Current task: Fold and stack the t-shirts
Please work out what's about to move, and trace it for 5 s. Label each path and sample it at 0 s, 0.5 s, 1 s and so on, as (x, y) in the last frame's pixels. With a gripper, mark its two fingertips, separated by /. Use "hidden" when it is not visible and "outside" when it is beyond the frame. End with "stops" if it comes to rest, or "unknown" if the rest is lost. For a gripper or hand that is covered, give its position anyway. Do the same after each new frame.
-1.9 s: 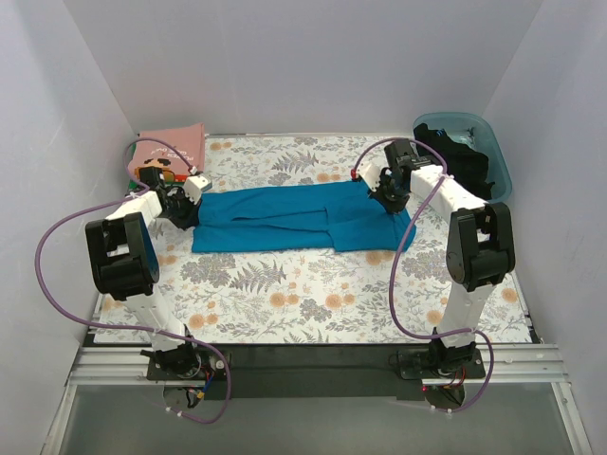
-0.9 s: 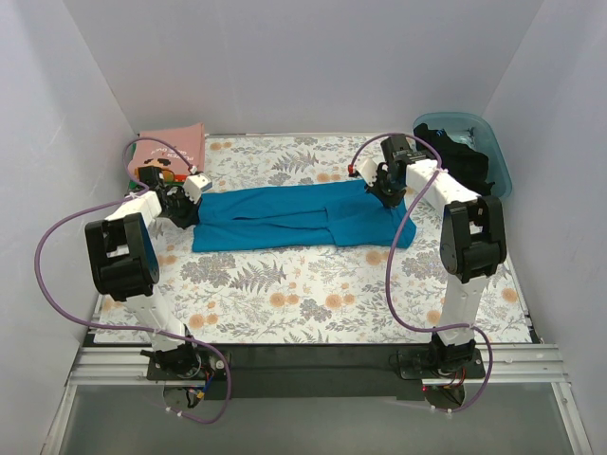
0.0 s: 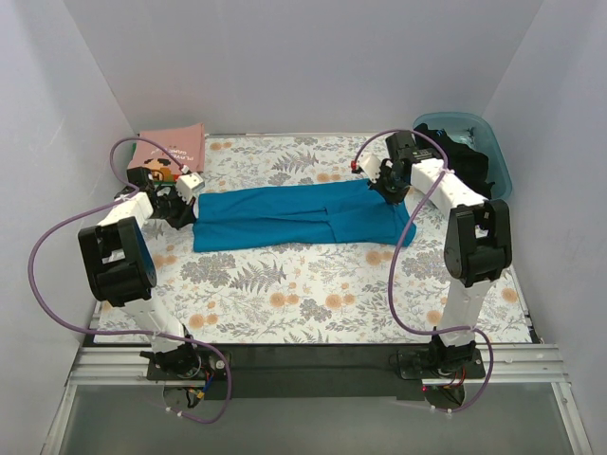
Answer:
teal t-shirt: (303, 215) (303, 215) (303, 215) (303, 215) (303, 215) (304, 214) (306, 219) (304, 231) stops
robot's left gripper: (201, 225)/(201, 225) (195, 220)/(203, 219) (204, 231)/(213, 228) (210, 247)/(221, 242) (211, 248)/(216, 247) (211, 244)/(211, 244) (210, 246)/(210, 246) (205, 256)/(212, 255) (313, 260)/(320, 263) (327, 280)/(336, 273) (334, 276)/(344, 267)
robot's right gripper: (389, 201)/(389, 201) (385, 200)/(394, 188) (398, 220)/(405, 215) (395, 239)/(406, 233) (402, 232)/(402, 232) (404, 223)/(404, 223) (405, 239)/(405, 239) (404, 255)/(411, 250) (390, 248)/(397, 247) (388, 254)/(395, 254) (387, 257)/(392, 257)

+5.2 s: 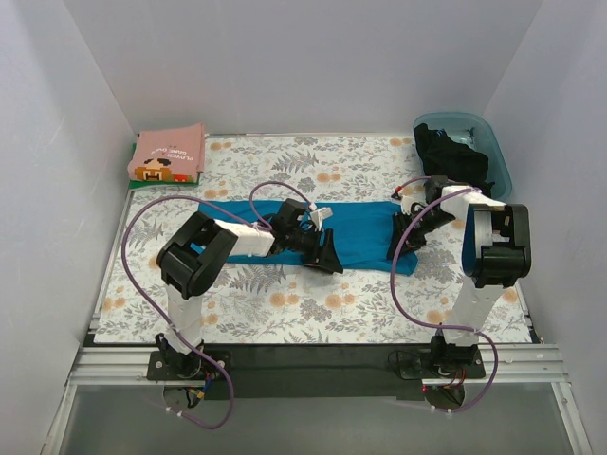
robot's left gripper: (338, 273)/(347, 264) (342, 268)/(344, 266) (342, 267)/(342, 267) (338, 260)/(341, 256) (335, 264)/(340, 258) (342, 260)/(342, 260) (334, 255)/(338, 250) (336, 263)/(340, 268) (339, 265)/(339, 274) stops
robot's right gripper: (388, 257)/(391, 257) (388, 256)/(388, 256) (388, 255)/(388, 255) (387, 248)/(387, 248) (387, 247)/(387, 247) (386, 245)/(386, 245) (384, 228)/(384, 228) (383, 233)/(383, 233) stops

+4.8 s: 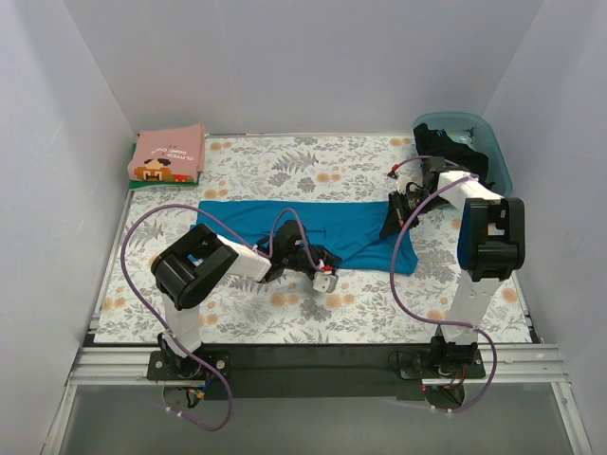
robot's left gripper: (337, 270)/(337, 276) (340, 266)/(340, 269) (338, 268)/(338, 268) (332, 240)/(332, 240) (326, 226)/(326, 226) (329, 222)/(329, 222) (327, 220)/(327, 220) (327, 224)/(327, 224) (324, 240)/(324, 240) (320, 249)/(321, 253) (284, 215)/(287, 216)
robot's right gripper: (381, 235)/(381, 235) (381, 235)/(381, 235) (380, 235)/(380, 235) (376, 218)/(376, 218) (374, 208)/(374, 208) (376, 202)/(376, 202) (375, 199)/(375, 199) (375, 203)/(375, 203) (377, 223)/(377, 223) (377, 236)/(379, 236) (382, 226)/(385, 225)

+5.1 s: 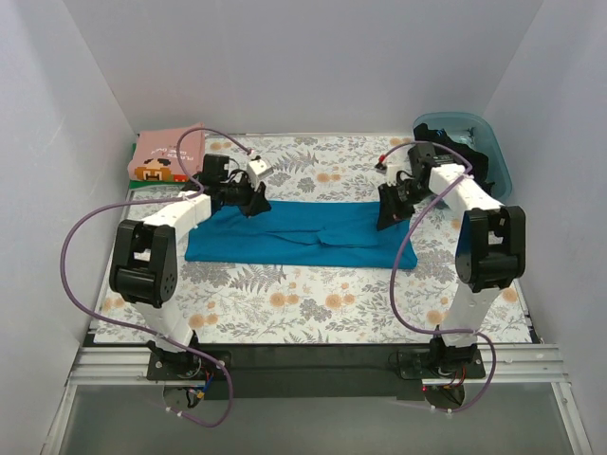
teal t-shirt: (303, 233) (299, 224) (294, 244) (298, 246) (303, 244) (315, 236) stops
robot's left gripper: (274, 212)/(275, 212) (241, 235)/(241, 235) (278, 285)/(278, 285) (279, 276)/(279, 276) (295, 306)/(295, 306) (329, 291)/(331, 293) (302, 247)/(318, 265) (272, 321)/(278, 336) (279, 323)/(283, 336) (282, 325)/(285, 334) (283, 330)/(283, 330)
robot's right gripper: (377, 228)/(380, 227) (365, 217)/(367, 216) (338, 172)/(342, 169) (340, 169)/(343, 167) (332, 203)/(334, 203) (322, 179)/(333, 173) (343, 145)/(363, 119) (359, 302)/(356, 275) (356, 320)/(349, 303) (355, 323)/(350, 312) (353, 316)/(353, 316)

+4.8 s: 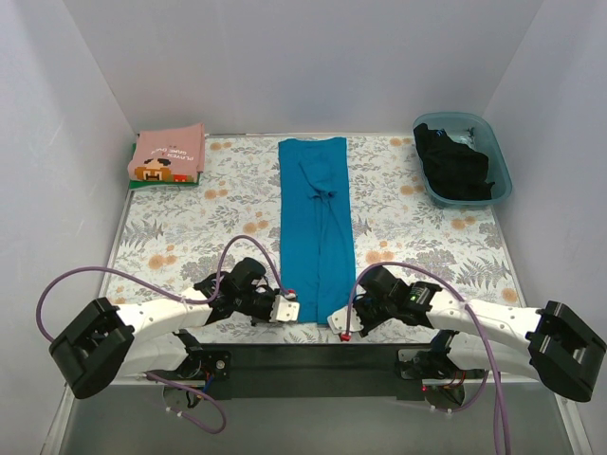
teal t-shirt: (317, 231) (314, 231) (314, 211) (314, 206) (313, 202) (313, 199) (313, 199) (313, 199) (313, 199) (311, 202) (310, 235)
robot's left gripper: (284, 328)/(284, 328) (286, 325)/(286, 325) (288, 262)/(288, 262) (288, 210)/(288, 210) (277, 210)/(283, 216) (288, 259)/(294, 266) (289, 257)/(292, 261) (289, 259)/(290, 260) (289, 259)/(290, 260) (288, 262)/(288, 262) (284, 285)/(284, 285)
robot's right gripper: (350, 315)/(350, 315) (349, 304)/(349, 304) (351, 245)/(351, 245) (344, 196)/(344, 196) (354, 197)/(356, 179) (348, 250)/(347, 239) (348, 254)/(347, 238) (346, 248)/(346, 233) (345, 256)/(344, 245) (346, 250)/(346, 250) (346, 274)/(346, 274)

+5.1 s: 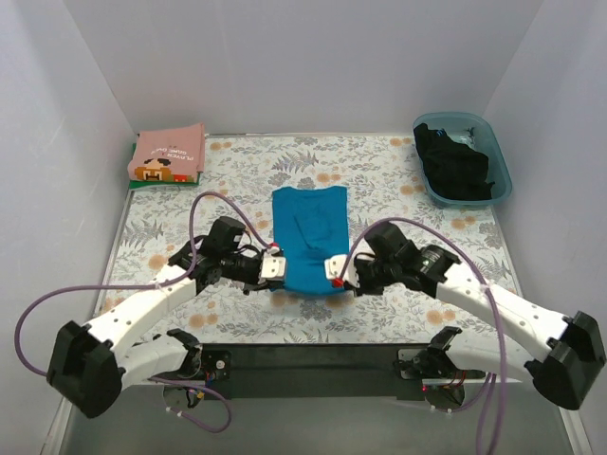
teal t-shirt: (310, 240) (309, 255) (308, 249) (307, 269) (306, 286) (305, 294) (305, 294) (305, 294) (305, 291) (304, 285) (303, 282)
robot's left gripper: (283, 295)/(283, 295) (278, 255)/(278, 255) (283, 237)/(283, 237) (277, 286)/(279, 287) (298, 276)/(304, 282) (305, 285)/(309, 288) (307, 276)/(313, 282) (310, 284)/(310, 284) (311, 269)/(311, 269) (309, 257)/(309, 257) (305, 258)/(305, 258)
robot's right gripper: (347, 286)/(347, 286) (346, 253)/(346, 253) (337, 234)/(337, 234) (340, 274)/(340, 266) (320, 244)/(321, 242) (311, 257)/(312, 256) (311, 261)/(312, 261) (311, 261)/(311, 260) stops

